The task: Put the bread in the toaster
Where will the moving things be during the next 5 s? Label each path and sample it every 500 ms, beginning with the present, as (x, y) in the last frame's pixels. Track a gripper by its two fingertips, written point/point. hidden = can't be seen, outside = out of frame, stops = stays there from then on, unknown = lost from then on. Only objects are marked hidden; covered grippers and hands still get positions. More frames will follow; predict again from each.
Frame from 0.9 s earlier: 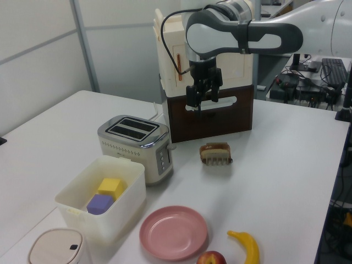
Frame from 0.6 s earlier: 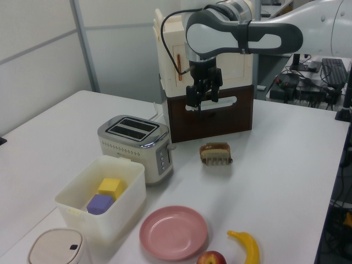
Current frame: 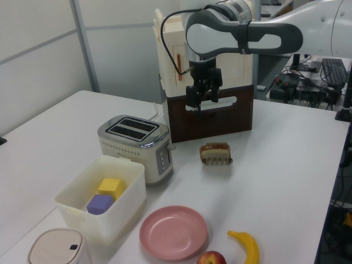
slice of bread: (215, 154) (215, 154) (215, 154) (215, 154) (215, 154) (215, 154) (216, 153) (213, 150) (211, 136) (199, 112) (168, 94)
gripper: (214, 102)/(198, 115) (214, 102)/(198, 116) (213, 102)/(199, 116) (218, 110)/(208, 126) (224, 122)/(216, 138) (223, 134)/(216, 150) (223, 145)/(220, 152) (220, 143)/(219, 145) (219, 129)/(219, 131) (210, 106)/(209, 108) (177, 91)/(175, 92)

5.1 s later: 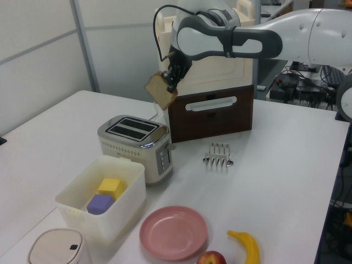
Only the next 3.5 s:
slice of bread: (161, 90) (140, 90) (131, 109) (136, 120) stops
gripper: (171, 90)/(169, 91) (150, 92)/(148, 93) (141, 113)/(139, 114) (148, 111)/(137, 115) (154, 94)/(135, 99) (181, 85)/(165, 92) (201, 90)/(187, 100) (208, 96)/(195, 108)

